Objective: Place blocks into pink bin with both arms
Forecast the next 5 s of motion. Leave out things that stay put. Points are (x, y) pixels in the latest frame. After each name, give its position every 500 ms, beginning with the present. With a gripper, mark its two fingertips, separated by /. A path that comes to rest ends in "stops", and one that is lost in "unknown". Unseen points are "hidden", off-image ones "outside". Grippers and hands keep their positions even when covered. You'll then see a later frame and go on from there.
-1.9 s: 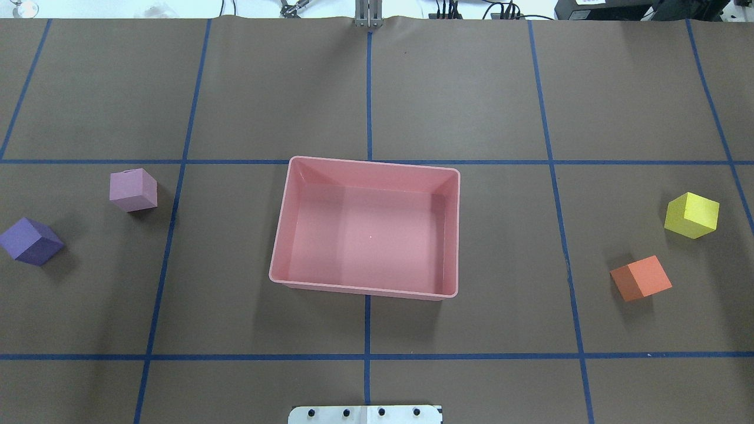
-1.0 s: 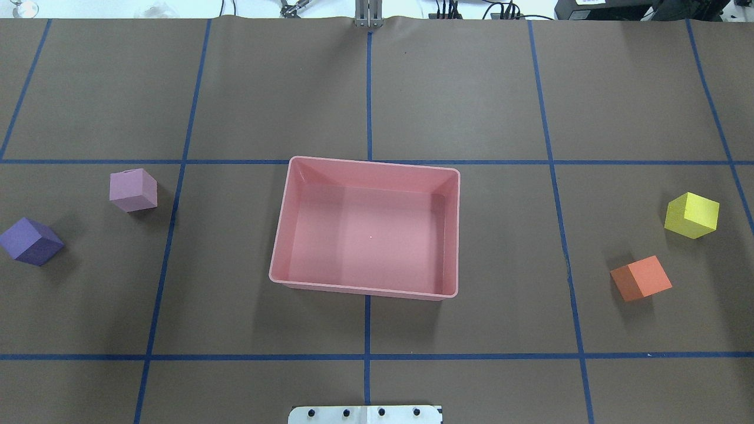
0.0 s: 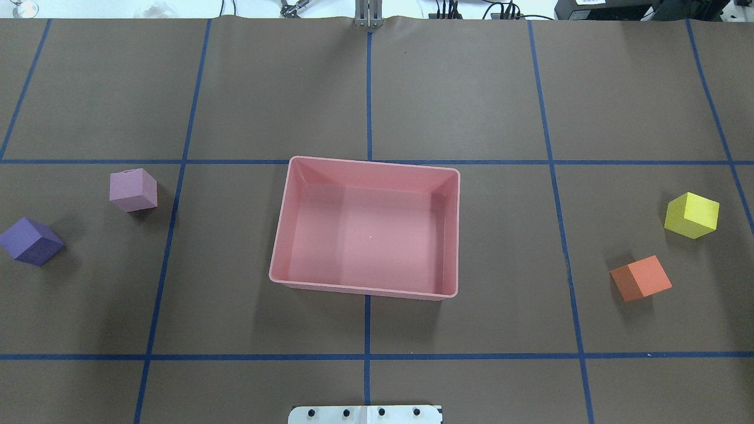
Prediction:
dark purple block: (32, 241) (32, 241) (32, 241) (32, 241) (32, 241) (32, 241) (35, 240) (54, 232) (111, 196) (260, 209) (359, 251)
robot's left gripper: outside outside (24, 172)/(53, 195) (6, 197)/(31, 226) outside/(21, 242) (7, 227)/(33, 254) (13, 229)/(38, 256) (38, 226)/(54, 243) (99, 189)/(120, 201) (256, 208)/(284, 213) (350, 254)/(384, 260)

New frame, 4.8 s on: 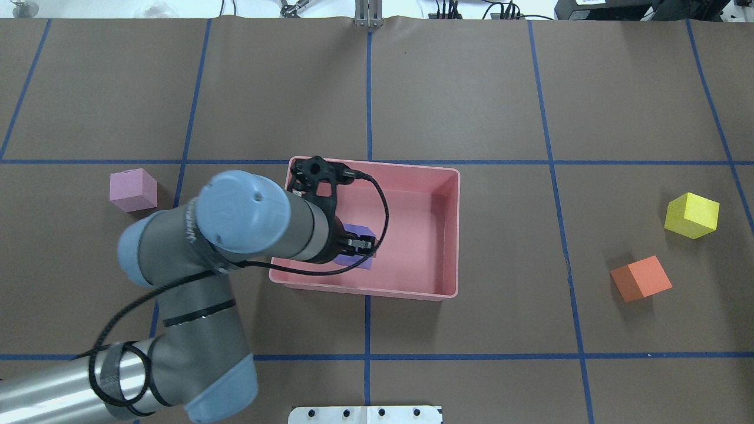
dark purple block: (352, 246) (369, 257) (384, 267) stops
orange block: (641, 278) (641, 278) (641, 278) (641, 278) (641, 278) (641, 278) (637, 274) (616, 255) (537, 244) (453, 237) (418, 248)
robot's left gripper: (335, 244)/(364, 249) (329, 248)/(377, 261) (222, 236)/(266, 264) (199, 233)/(243, 262) (198, 233)/(242, 262) (198, 233)/(242, 262) (198, 234)/(242, 262) (198, 234)/(242, 261) (191, 232)/(234, 260) (182, 228)/(226, 255) (172, 224)/(216, 250)
robot's right gripper: outside outside outside (680, 235)/(724, 234) (637, 263)/(681, 259) (619, 281)/(662, 275) (617, 278)/(653, 273) (595, 250)/(623, 251) (530, 215)/(561, 225) (437, 218)/(470, 233) (390, 215)/(432, 237)

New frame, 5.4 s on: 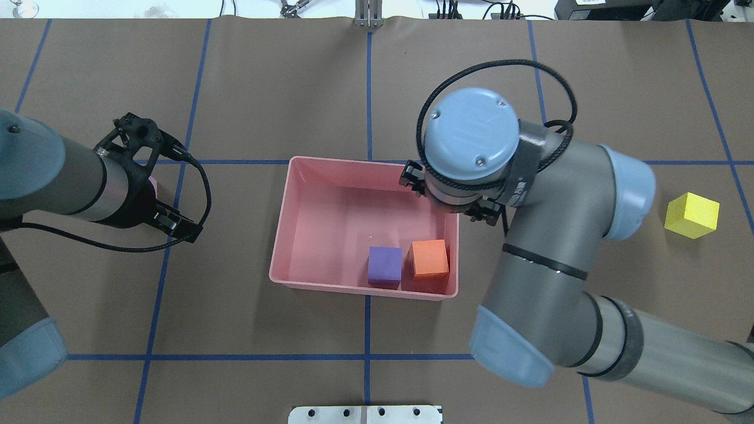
light pink block: (133, 190) (133, 190) (133, 190) (133, 190) (132, 190) (130, 191) (154, 190) (242, 199) (308, 221) (323, 259) (323, 259)
robot's left gripper: (152, 204)/(196, 231) (132, 160)/(169, 185) (96, 134)/(132, 155) (81, 151)/(123, 151) (101, 180)/(142, 173) (105, 195)/(144, 191) (125, 187)/(153, 184) (205, 188)/(232, 180) (295, 217)/(327, 209) (230, 222)/(278, 230) (194, 223)/(241, 237)
robot's right gripper: (420, 194)/(469, 216) (495, 161)/(550, 172) (545, 154)/(600, 156) (554, 154)/(609, 154) (573, 153)/(627, 147) (603, 162)/(655, 152) (633, 165)/(682, 155) (672, 173)/(720, 161) (681, 181)/(725, 167) (696, 195)/(738, 182) (715, 185)/outside

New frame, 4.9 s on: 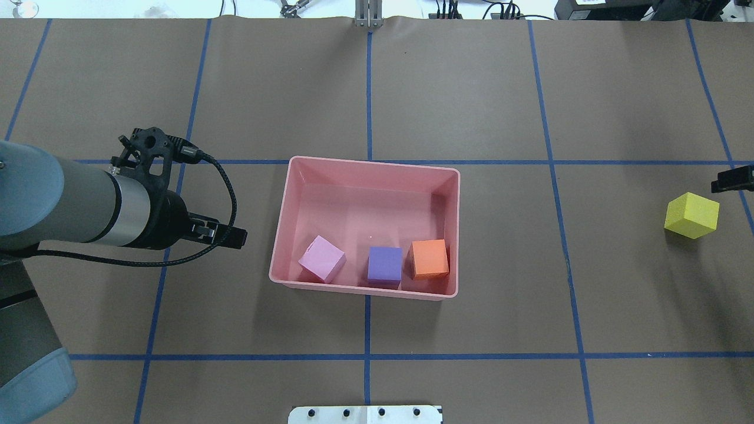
yellow block: (692, 216) (692, 216) (693, 216) (694, 216) (691, 215) (663, 202) (591, 173) (492, 167) (452, 192) (413, 217) (399, 225)
robot's left gripper: (195, 223)/(242, 237) (195, 222)/(241, 237) (196, 222)/(242, 237) (195, 222)/(241, 237) (194, 223)/(240, 238) (114, 173)/(158, 197) outside/(1, 156) outside outside outside outside
robot's right gripper: (714, 188)/outside (695, 177)/(739, 192) (682, 194)/(727, 209) (680, 207)/(725, 220) (679, 213)/(712, 221) (651, 201)/(681, 208) (581, 166)/(609, 172) (469, 165)/(501, 172) (395, 182)/(426, 193) (389, 188)/(437, 205) (452, 157)/(505, 169)

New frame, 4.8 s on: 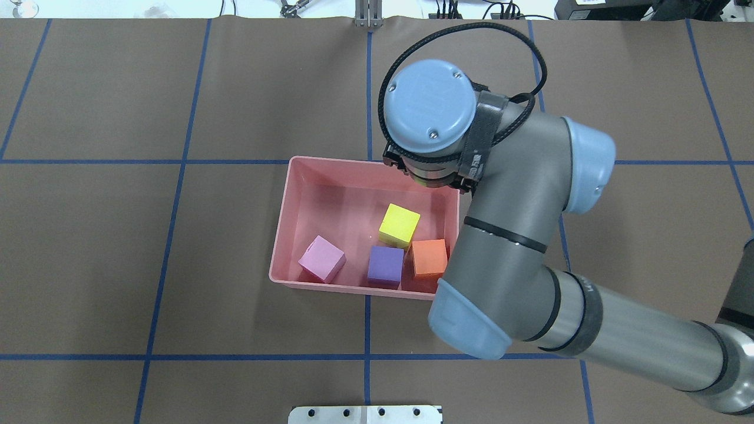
robot's right gripper: (414, 171)/(465, 187) (519, 138)/(577, 139) (658, 130)/(712, 114) outside outside outside outside outside outside stops

